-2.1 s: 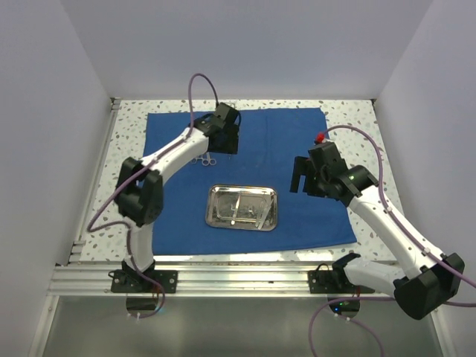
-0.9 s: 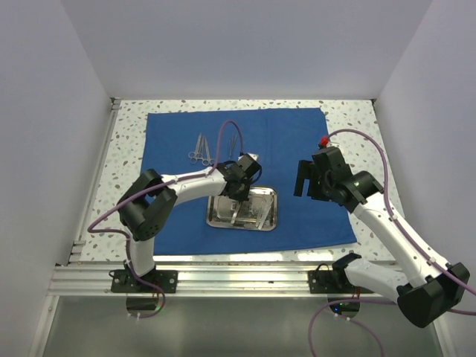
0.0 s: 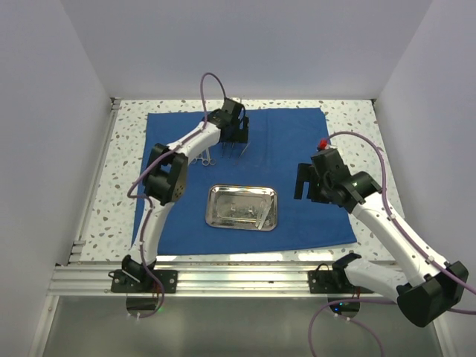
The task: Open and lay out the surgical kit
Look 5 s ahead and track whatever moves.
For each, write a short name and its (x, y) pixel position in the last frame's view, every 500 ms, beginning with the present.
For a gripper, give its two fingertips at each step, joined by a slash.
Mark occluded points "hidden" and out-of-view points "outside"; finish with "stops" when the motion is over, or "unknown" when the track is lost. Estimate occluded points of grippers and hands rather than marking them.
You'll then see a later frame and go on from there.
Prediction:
steel scalpel handle: (262, 213) (262, 213) (261, 213) (260, 213) (258, 212) (257, 212) (258, 211) (258, 210) (259, 209) (256, 209) (247, 210)
robot's left gripper: (223, 139)/(244, 140) (211, 142)/(233, 143) (198, 158)/(221, 159) (194, 162)/(217, 164) (194, 162)/(217, 165) (193, 162)/(216, 166) (189, 166)/(213, 170) (188, 165)/(211, 169) stops
robot's right gripper: (297, 193)/(323, 197) (275, 203)/(297, 205) (261, 208)/(278, 210) (259, 206)/(272, 208) (255, 195)/(269, 197) (255, 206)/(267, 207) (257, 206)/(259, 206) (259, 206)/(260, 206) (257, 194)/(266, 195) (261, 205)/(265, 205) (261, 206)/(263, 206)

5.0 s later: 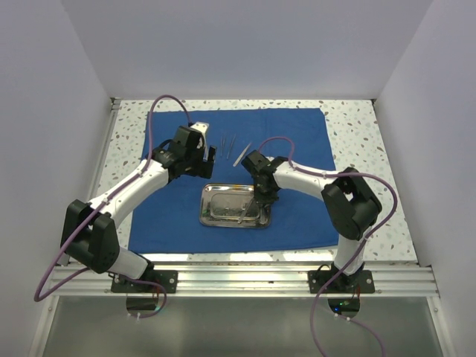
steel scalpel handle: (262, 209) (262, 196) (266, 173) (277, 150) (280, 147) stops
robot's left gripper: (186, 166)/(209, 171) (186, 166)/(209, 171) (185, 167)/(209, 172) (186, 168)/(209, 173) (186, 168)/(210, 172) (187, 175)/(210, 178) (180, 182)/(204, 184) (176, 185)/(200, 188) (173, 188)/(197, 192) stops
robot's right gripper: (261, 206)/(262, 206) (260, 200)/(260, 200) (267, 164)/(267, 164) (280, 140)/(281, 140) (277, 155)/(296, 156) (248, 192)/(267, 193) (236, 198)/(253, 200) (238, 199)/(256, 200) (241, 193)/(253, 193) (247, 191)/(247, 191) (249, 190)/(249, 190)

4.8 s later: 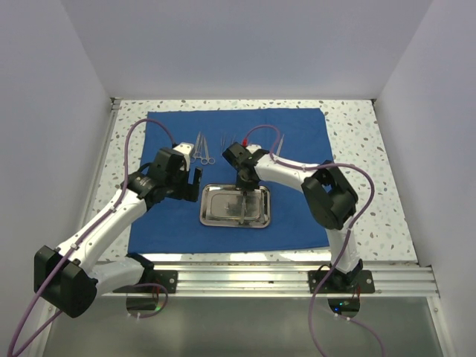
steel scalpel handle: (243, 208) (253, 193) (281, 159) (284, 153) hidden (283, 153) (283, 153) (283, 153) (283, 153) hidden (283, 153)
robot's right gripper: (246, 190)/(246, 190) (256, 172)/(256, 172) (292, 139)/(292, 139) (282, 137)/(299, 140) (268, 156)/(292, 159) (257, 191)/(270, 192) (254, 197)/(263, 198) (255, 194)/(255, 194) (254, 193)/(254, 193) (251, 170)/(252, 170) (247, 188)/(257, 187)

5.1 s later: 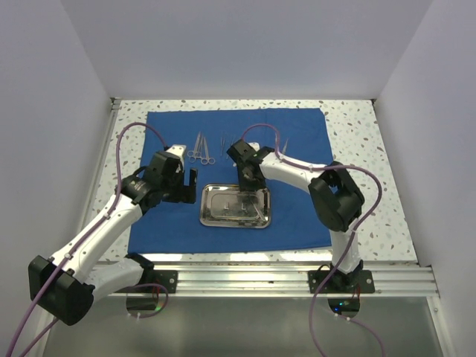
steel scalpel handle: (257, 208) (256, 207) (254, 207) (251, 204) (262, 181) (284, 157) (288, 147) stops
thin steel tweezers: (222, 147) (222, 147) (222, 147) (222, 147) (222, 147) (222, 147) (222, 147) (222, 147) (223, 147) (226, 147) (238, 150)
thin steel tweezers: (231, 147) (231, 147) (231, 147) (231, 147) (231, 147) (231, 147) (231, 147) (231, 147) (231, 147) (231, 147) (240, 151)
robot's left gripper: (170, 193)/(195, 195) (170, 193)/(195, 195) (170, 193)/(195, 195) (170, 194)/(195, 196) (171, 193)/(196, 195) (172, 194)/(196, 196) (183, 178)/(207, 181) (211, 144)/(232, 147) (222, 144)/(241, 146) (226, 145)/(245, 144) (238, 150)/(257, 149)
robot's right gripper: (246, 190)/(256, 189) (247, 191)/(251, 190) (250, 190)/(250, 190) (252, 190)/(252, 190) (268, 160)/(268, 160) (287, 136)/(287, 136) (284, 128)/(301, 129) (299, 145)/(320, 148) (313, 158)/(335, 161) (315, 164)/(337, 167) (315, 165)/(337, 168)

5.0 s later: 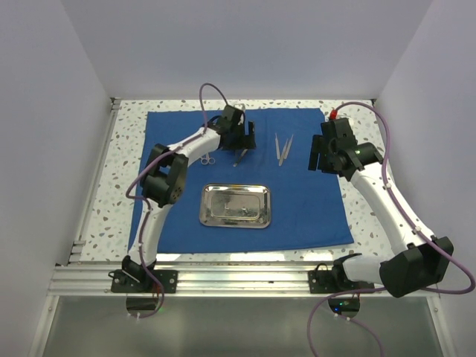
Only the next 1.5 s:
thin steel tweezers: (237, 150) (247, 153) stops
thin steel tweezers: (239, 151) (248, 154) stops
robot's left gripper: (237, 149)/(256, 148) (245, 153)/(264, 153) (224, 134)/(246, 134) (179, 147)/(206, 150)
robot's right gripper: (315, 165)/(337, 168) (315, 168)/(338, 171) (313, 158)/(341, 162) (320, 163)/(349, 168)

